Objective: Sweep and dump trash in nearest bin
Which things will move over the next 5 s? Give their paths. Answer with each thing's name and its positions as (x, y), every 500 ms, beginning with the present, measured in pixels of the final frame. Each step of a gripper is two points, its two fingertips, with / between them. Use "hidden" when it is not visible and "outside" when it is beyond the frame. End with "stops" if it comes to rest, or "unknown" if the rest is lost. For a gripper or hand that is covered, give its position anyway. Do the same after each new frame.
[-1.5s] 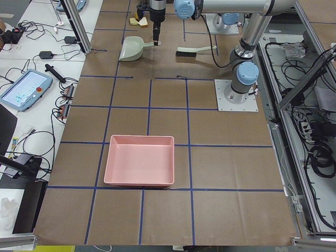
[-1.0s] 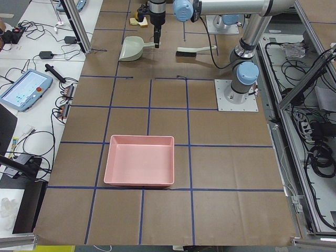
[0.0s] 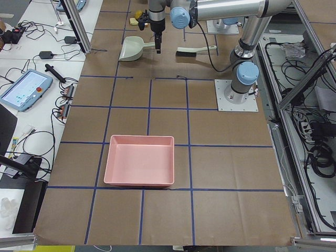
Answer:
robot's left gripper: (159, 54)/(160, 44) (159, 53)/(160, 43) (164, 53)/(165, 43) (175, 48)/(175, 40) (187, 45)/(187, 37) (193, 48)/(194, 40) (196, 49)/(197, 41) (199, 50)/(199, 42) (205, 51)/(205, 42) (205, 54)/(205, 46) (205, 54)/(205, 47)

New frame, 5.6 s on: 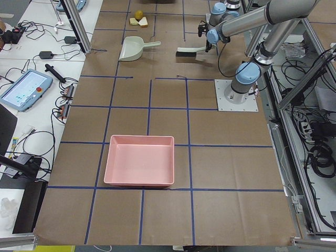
pale hand brush with black bristles: (193, 51) (192, 48) (188, 46) (176, 45) (164, 45) (156, 46) (155, 50) (154, 53) (153, 51) (155, 53) (156, 54)
robot's left gripper: (206, 53)/(206, 49) (207, 51)/(207, 48) (204, 50)/(204, 47) (195, 50)/(194, 48) (181, 49)/(181, 47) (173, 45)/(173, 43) (171, 51)/(171, 49) (170, 53)/(171, 51) (169, 52)/(170, 49) (170, 53)/(171, 51) (172, 55)/(173, 52)
robot's right gripper: outside outside outside outside outside outside (152, 7)/outside (147, 22)/(147, 15) (146, 35)/(147, 27) (147, 43)/(148, 35) (148, 47)/(149, 39)

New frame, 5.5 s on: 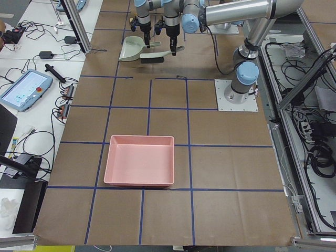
pale green dustpan: (134, 48) (134, 48) (135, 48) (135, 48) (134, 47) (133, 41) (132, 29) (133, 18) (139, 11) (144, 4) (147, 0)
robot's right gripper: (149, 49)/(150, 41) (150, 50)/(150, 42) (150, 50)/(151, 44) (150, 49)/(150, 45) (150, 48)/(150, 45) (148, 42)/(149, 39) (147, 32)/(148, 29) (148, 16)/(147, 14) outside outside outside

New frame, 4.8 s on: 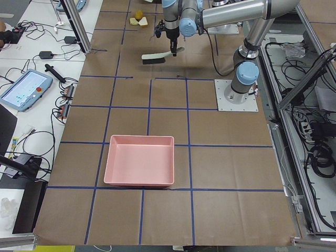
pale hand brush with black bristles: (159, 57) (155, 48) (151, 40) (147, 32) (143, 25) (141, 23) (141, 23) (142, 22) (146, 18) (147, 14) (149, 10)
pale green dustpan: (148, 0) (146, 0) (143, 0) (141, 0) (141, 2) (141, 3) (141, 4) stops
round yellow-brown potato: (139, 15) (139, 15) (139, 15) (139, 15) (139, 15) (139, 15) (139, 15) (139, 14) (140, 11) (142, 8) (143, 6)
bread piece: (143, 22) (143, 22) (143, 22) (143, 22) (143, 21) (143, 20) (144, 20) (144, 19) (147, 16) stops
robot's left gripper: (175, 57)/(176, 54) (170, 52)/(171, 50) (164, 43)/(165, 41) (159, 31)/(160, 29) (154, 26)/(155, 25) (152, 26)/(153, 24) (152, 26)/(153, 24) (154, 26)/(155, 24) (158, 21)/(159, 19) (162, 14)/(162, 11) (163, 10)/(163, 7)

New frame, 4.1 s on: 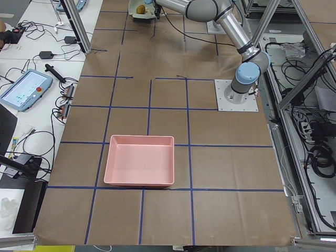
pale hand brush with black bristles: (146, 17) (148, 13) (149, 9) (151, 6) (152, 7) (154, 7) (154, 7) (149, 7) (144, 8) (144, 10) (149, 15)
round yellow-brown potato: (141, 10) (142, 8) (143, 6) stops
robot's left gripper: (159, 19)/(160, 17) (162, 13)/(163, 10) (163, 8)/(163, 6) (162, 7)/(163, 4) (163, 5)/(163, 2) (165, 4)/(165, 2) (163, 2)/outside outside (152, 3)/(153, 1) (152, 9)/(153, 7) (157, 14)/(158, 12)

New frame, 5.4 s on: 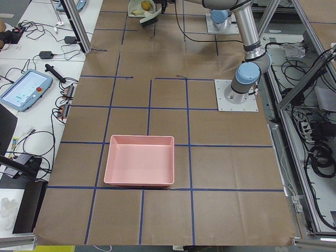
pale hand brush with black bristles: (152, 18) (156, 15) (156, 10) (154, 4) (151, 3) (147, 2) (146, 4) (147, 8) (156, 17) (166, 26) (173, 31)
robot's left gripper: (162, 15)/(163, 12) (167, 13)/(167, 11) (169, 10)/(169, 7) (168, 2)/(168, 0) outside outside outside (160, 7)/(160, 6) (173, 17)/(173, 16) (185, 28)/(185, 27) (192, 35)/(192, 34)

